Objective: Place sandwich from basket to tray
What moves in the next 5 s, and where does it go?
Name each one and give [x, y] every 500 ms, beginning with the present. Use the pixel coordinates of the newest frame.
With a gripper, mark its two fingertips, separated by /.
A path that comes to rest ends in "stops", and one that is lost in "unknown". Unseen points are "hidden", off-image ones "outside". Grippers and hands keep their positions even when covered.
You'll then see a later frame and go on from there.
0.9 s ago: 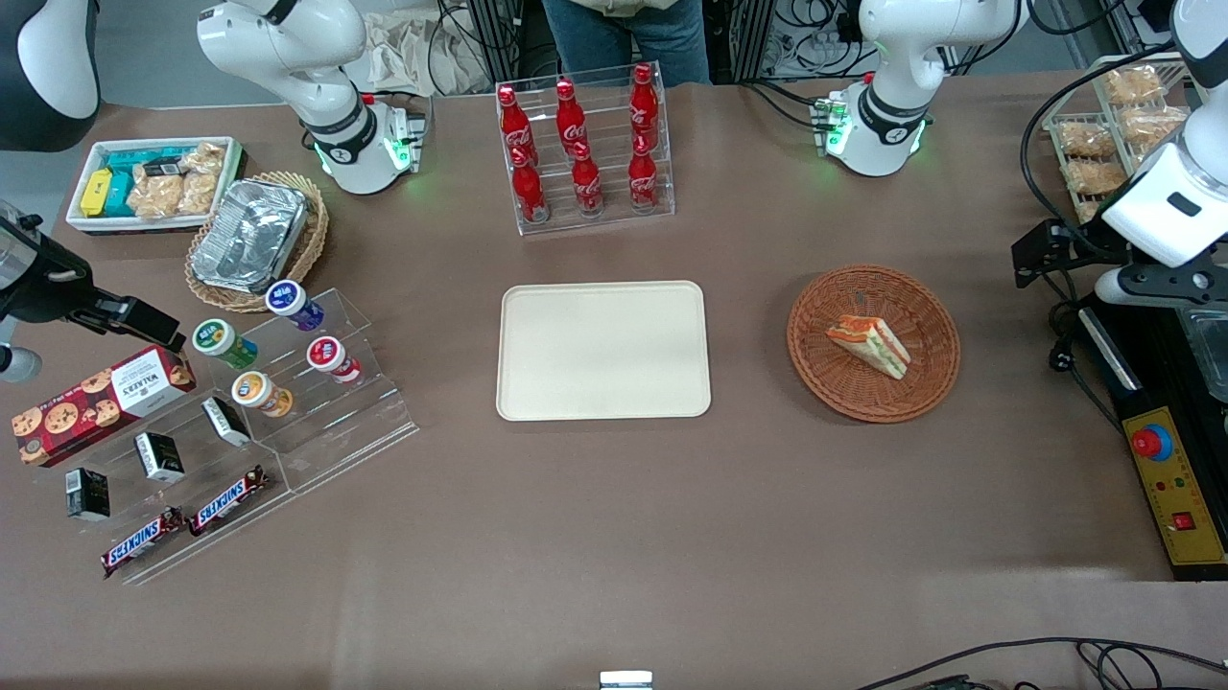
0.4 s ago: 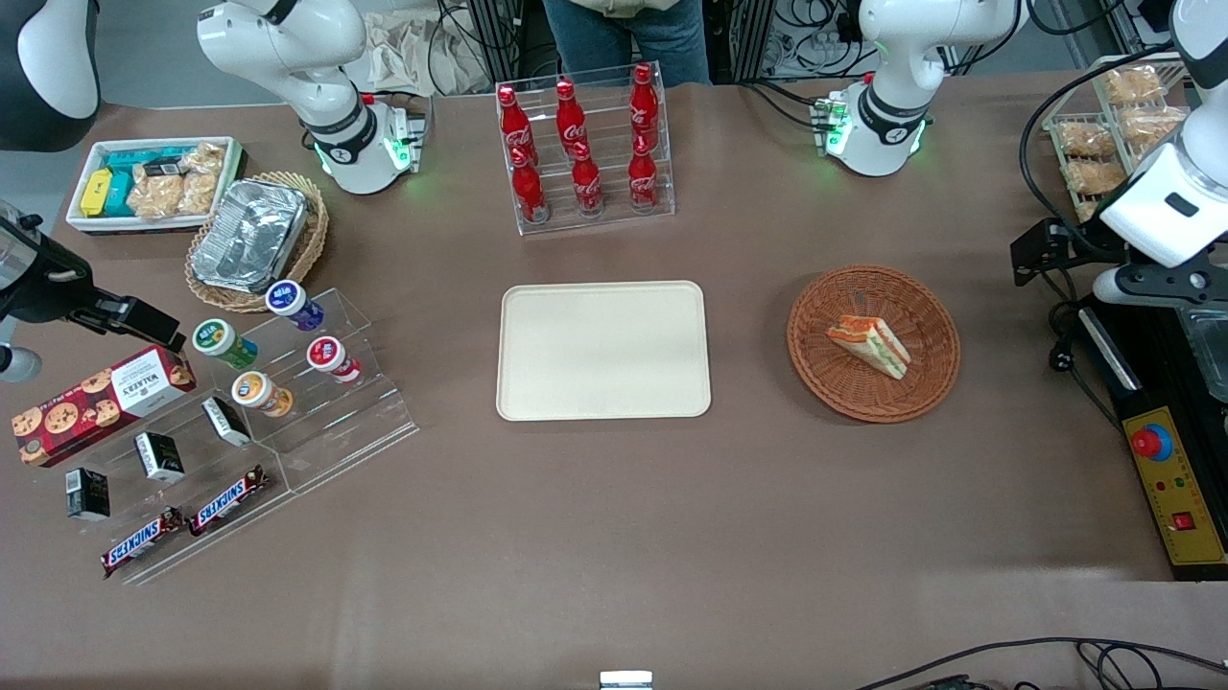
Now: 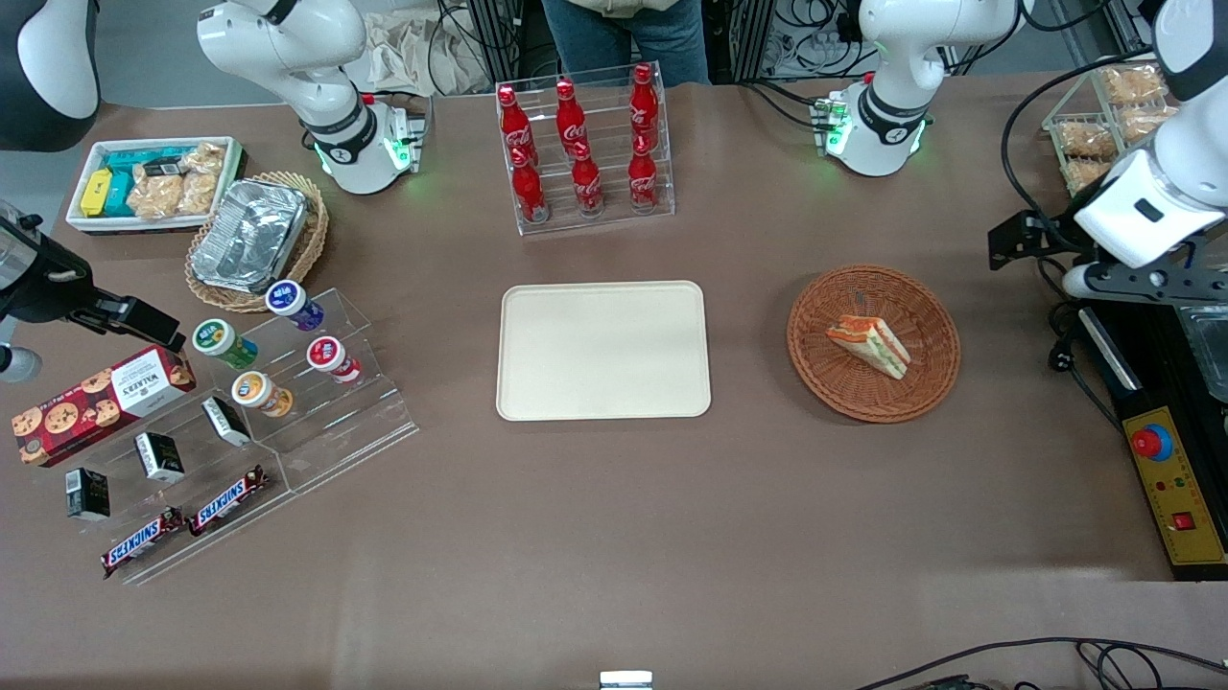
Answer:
wrapped triangular sandwich: [871, 345] [871, 345] [871, 345] [871, 345] [871, 345] [871, 345] [872, 344] [873, 342] [875, 340] [892, 342] [910, 323]
gripper: [995, 262]/[1071, 267] [958, 258]/[1025, 260] [941, 271]/[997, 253] [918, 303]/[958, 270] [894, 332]/[926, 293] [876, 351]/[904, 310] [867, 355]/[894, 314] [867, 352]/[893, 317] [875, 339]/[886, 326] [900, 339]/[906, 332] [916, 322]/[924, 315]

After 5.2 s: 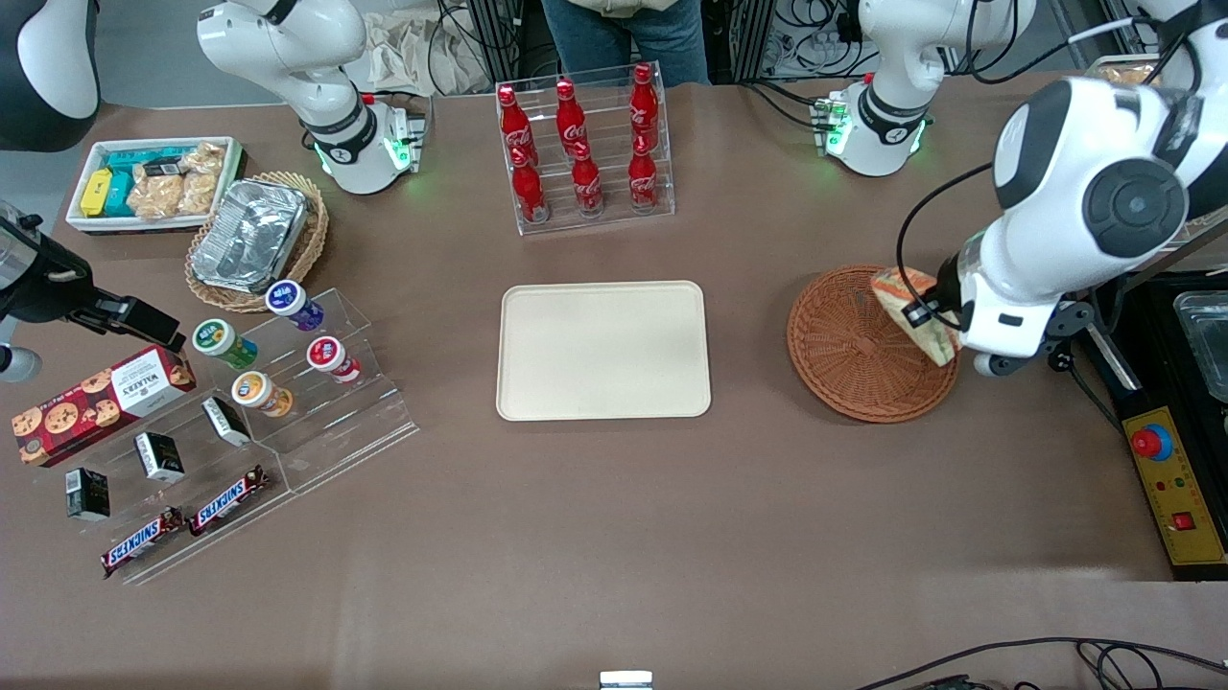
wrapped triangular sandwich: [915, 312] [878, 304] [834, 307] [788, 312] [727, 322] [703, 335] [694, 342] [685, 349] stops
gripper: [922, 307]/[931, 301] [884, 295]/[895, 291] [833, 280]/[844, 278] [779, 284]/[790, 283] [721, 295]/[730, 295] [697, 310]/[706, 311] [685, 319]/[693, 320] [679, 329]/[688, 330] [675, 331]/[719, 334] [782, 314]/[844, 319] [912, 307]/[984, 303]

